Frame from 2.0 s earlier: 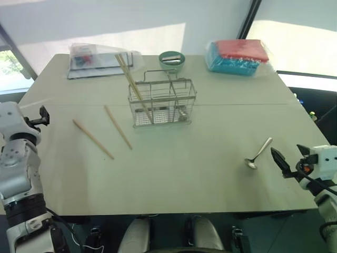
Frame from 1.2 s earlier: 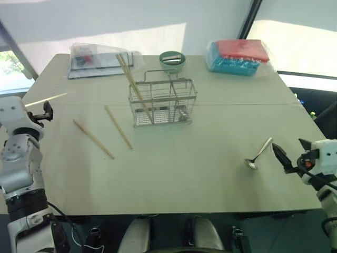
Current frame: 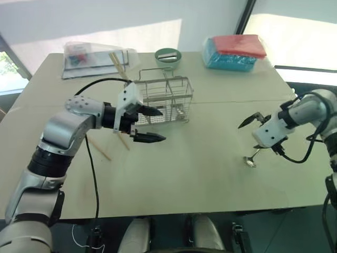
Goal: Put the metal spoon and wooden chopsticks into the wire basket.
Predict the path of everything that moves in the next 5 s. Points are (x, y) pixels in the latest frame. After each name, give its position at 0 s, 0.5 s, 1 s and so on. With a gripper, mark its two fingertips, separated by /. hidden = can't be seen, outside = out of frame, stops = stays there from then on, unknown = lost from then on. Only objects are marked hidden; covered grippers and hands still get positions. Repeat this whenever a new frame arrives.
metal spoon: (258, 154) (258, 154) (255, 152) (241, 131) (220, 88) (200, 44) (189, 50) (183, 69) (177, 87) (177, 92) (180, 92)
left gripper: (166, 139)/(163, 114) (168, 143)/(165, 119) (168, 139)/(165, 115) (166, 132)/(161, 108) (163, 122)/(156, 98) (159, 112)/(150, 88) (140, 99)/(126, 81) (113, 85)/(93, 76) (86, 72)/(59, 72) (76, 94)/(55, 95) (79, 109)/(65, 110)
right gripper: (253, 147)/(238, 128) (254, 155)/(234, 143) (251, 155)/(239, 148) (238, 136)/(236, 133) (218, 89)/(216, 85) (197, 43)/(197, 38) (192, 52)/(193, 44) (195, 80)/(197, 65) (197, 108)/(200, 87) (193, 120)/(197, 99) (190, 124)/(196, 103)

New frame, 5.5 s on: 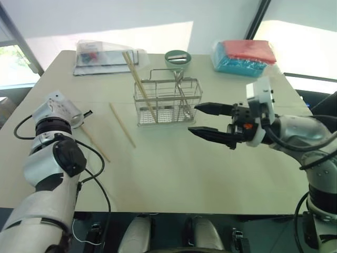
wooden chopstick: (93, 140) (90, 108) (120, 25) (143, 49) (150, 89) (148, 89) (148, 89) (151, 89) (154, 89) stops
wooden chopstick: (122, 125) (120, 125) (122, 125) (118, 126) (118, 126) (118, 126) (118, 126) (120, 126) (118, 128) (82, 78) (123, 23)
left gripper: (81, 123)/(76, 125) (75, 79)/(71, 80) (108, 0)/(104, 0) (148, 12)/(144, 9) (163, 37)/(140, 32) (141, 66)/(117, 65) (120, 105)/(95, 109) (120, 107)/(97, 111) (112, 110)/(107, 111) (68, 53)/(64, 55) (116, 0)/(112, 0)
right gripper: (187, 128)/(194, 107) (191, 130)/(198, 110) (190, 127)/(200, 110) (197, 116)/(209, 102) (200, 115)/(212, 101) (196, 118)/(207, 103) (191, 124)/(201, 106) (191, 130)/(200, 113) stops

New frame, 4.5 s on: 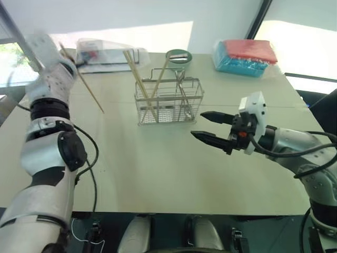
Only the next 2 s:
wooden chopstick: (82, 78) (123, 23) (144, 55) (139, 80) (132, 81)
left gripper: (68, 53)/(64, 55) (116, 0)/(112, 0) (145, 30)/(141, 29) (162, 38)/(135, 35) (114, 71)/(94, 54)
right gripper: (190, 132)/(200, 114) (190, 131)/(199, 114) (193, 129)/(204, 113) (194, 128)/(205, 112) (204, 118)/(215, 103)

